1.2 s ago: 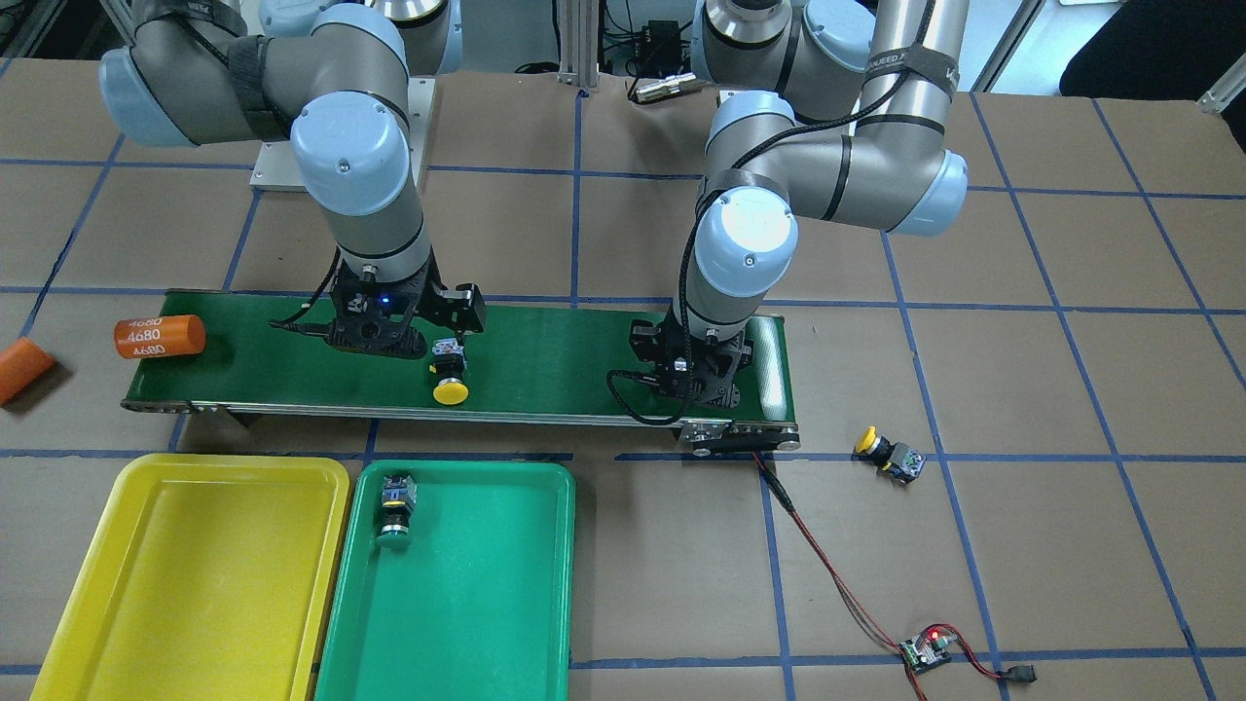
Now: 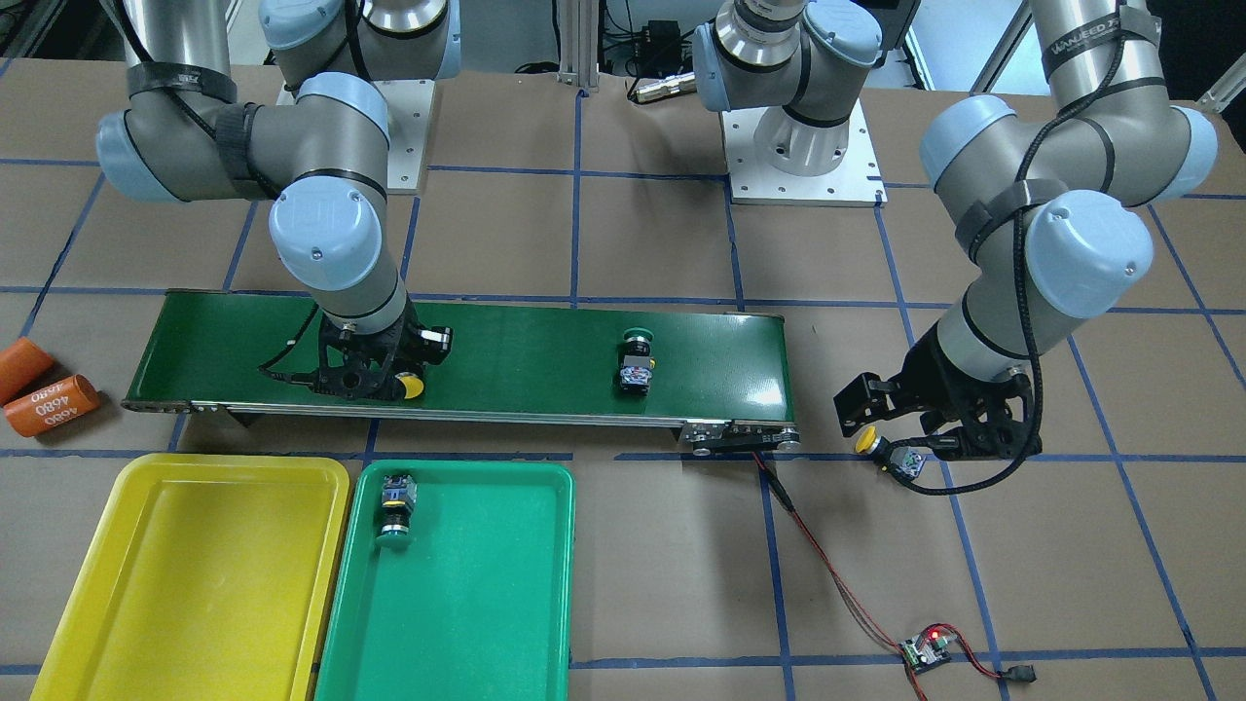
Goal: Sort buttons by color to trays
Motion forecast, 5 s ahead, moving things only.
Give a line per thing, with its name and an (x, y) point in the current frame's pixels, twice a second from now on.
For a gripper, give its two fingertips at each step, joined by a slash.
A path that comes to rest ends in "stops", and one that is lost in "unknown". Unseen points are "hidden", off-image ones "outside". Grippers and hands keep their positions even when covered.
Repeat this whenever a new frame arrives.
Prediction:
yellow push button: (407, 370) (333, 417) (260, 463) (186, 510) (213, 532) stops
green push button: (635, 360) (619, 360) (603, 359) (587, 358) (573, 358) (556, 358) (539, 358) (522, 358) (507, 358) (489, 358) (471, 357)
robot's left gripper: (921, 428)/(848, 430) (973, 439)/(910, 450) (944, 448)/(895, 478) (920, 457)/(876, 488) (908, 461)/(886, 474) (927, 436)/(902, 447) (860, 412)/(828, 414) (715, 369)/(683, 362) (704, 379)/(669, 373) (745, 372)/(672, 364) (939, 340)/(850, 342)
robot's right gripper: (418, 364)/(385, 361) (374, 375)/(340, 370) (243, 457)/(206, 451) (205, 504)/(169, 498) (214, 520)/(162, 511) (211, 500)/(127, 484) (217, 347)/(125, 332) (279, 312)/(191, 302) (331, 315)/(249, 310) (385, 340)/(304, 336) (442, 363)/(365, 360)

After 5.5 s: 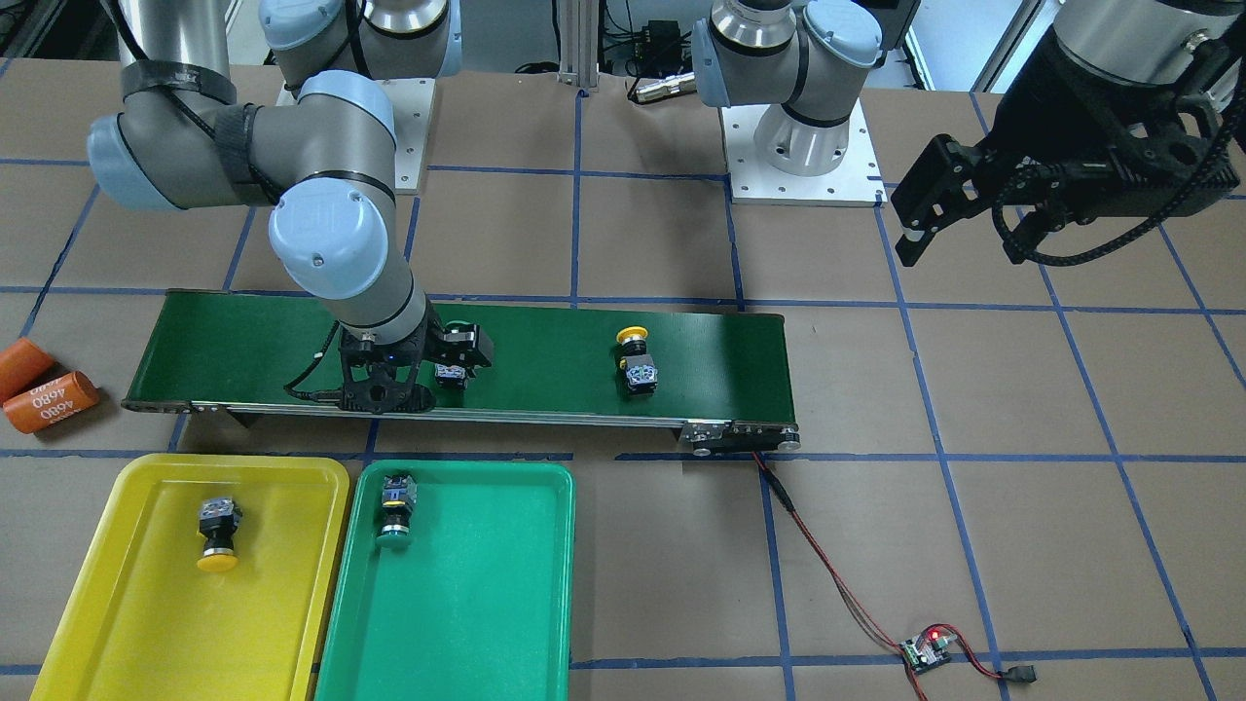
green push button: (452, 356) (438, 361) (424, 366) hidden hidden hidden hidden (444, 559) stops
yellow push button: (635, 360) (620, 360) (605, 360) (588, 360) (570, 358) (554, 358) (538, 357) (523, 356) (508, 356) (493, 356) (477, 356)
robot's left gripper: (1004, 260)/(906, 262) (966, 239)/(874, 241) (937, 241)/(849, 244) (897, 268)/(810, 272) (908, 291)/(820, 298) (916, 302)/(828, 310) (914, 302)/(826, 311) (910, 299)/(823, 308) (909, 299)/(821, 306) stops
robot's right gripper: (466, 369)/(393, 368) (472, 368)/(403, 367) (442, 372)/(411, 371) (432, 429)/(397, 428) (440, 529)/(404, 529) (457, 533)/(386, 533) (441, 467)/(353, 465) (426, 341)/(338, 337) (443, 350)/(365, 348) (475, 352)/(401, 353) (496, 362)/(426, 365)

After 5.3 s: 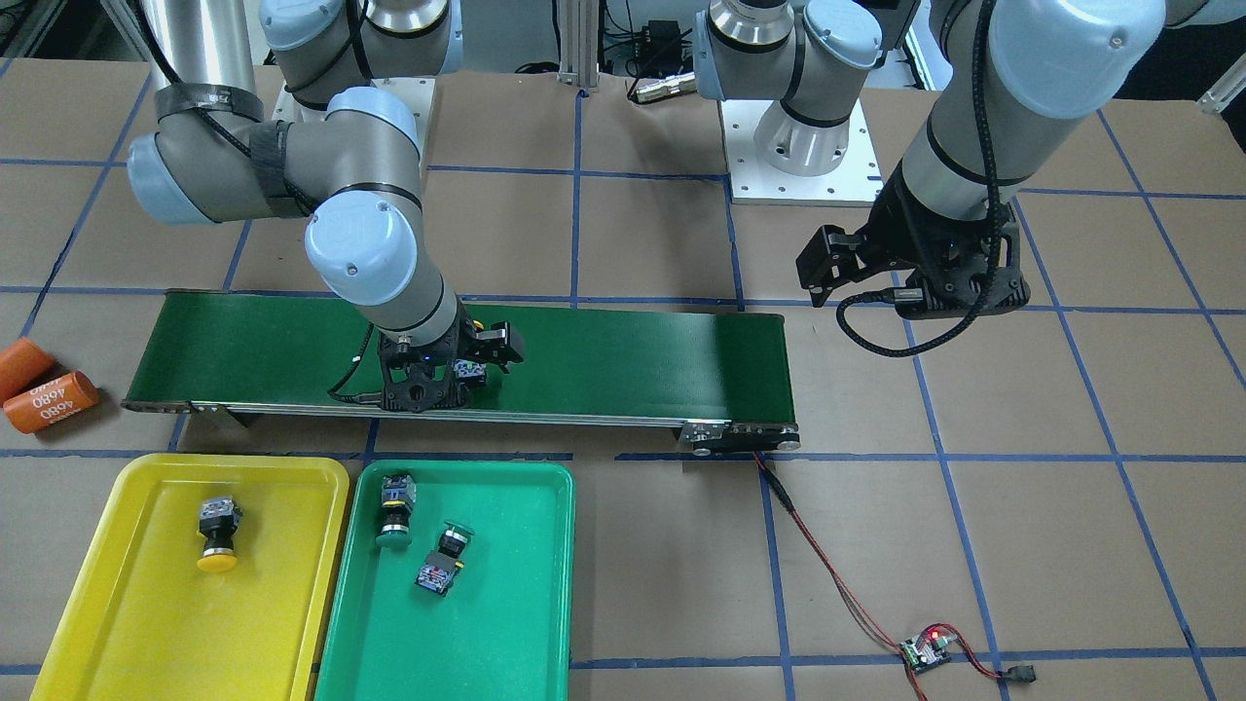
yellow push button: (469, 356) (405, 381) (340, 406) (275, 431) (275, 480) (278, 530) (275, 540) (271, 550) stops
robot's right gripper: (501, 365)/(433, 368) (483, 367)/(448, 369) (421, 394)/(387, 393) (291, 451)/(253, 445) (263, 508)/(223, 504) (274, 525)/(225, 522) (274, 524)/(182, 519) (273, 403)/(176, 396) (344, 228)/(250, 227) (399, 184)/(309, 181) (387, 189)/(298, 185)

